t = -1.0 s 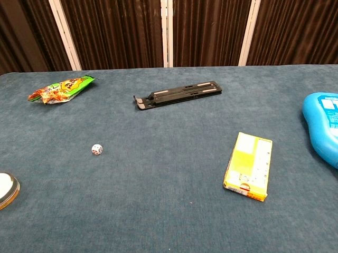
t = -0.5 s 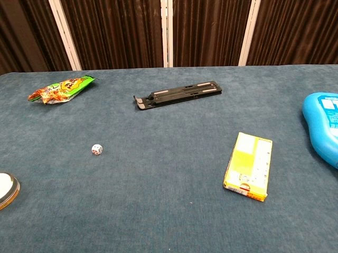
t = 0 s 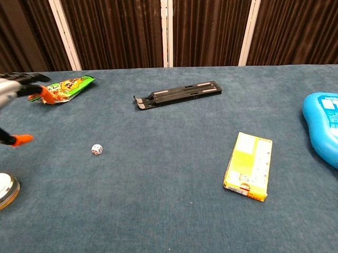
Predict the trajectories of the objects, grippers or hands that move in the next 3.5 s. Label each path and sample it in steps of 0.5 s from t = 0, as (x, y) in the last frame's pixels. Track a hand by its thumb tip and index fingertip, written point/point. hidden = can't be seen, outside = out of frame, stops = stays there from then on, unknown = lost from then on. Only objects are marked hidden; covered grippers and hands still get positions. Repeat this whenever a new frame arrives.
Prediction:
small white die: (97, 150) (97, 150) (97, 149) (102, 141) (117, 120) (101, 133) (73, 131) (73, 131)
five-fingered robot hand: (32, 138)/(52, 102) (81, 147)/(93, 129) (95, 153)/(104, 142) (102, 145)/(107, 139) (118, 118)/(127, 104) (94, 104)/(116, 59) (16, 108)/(34, 37) outside

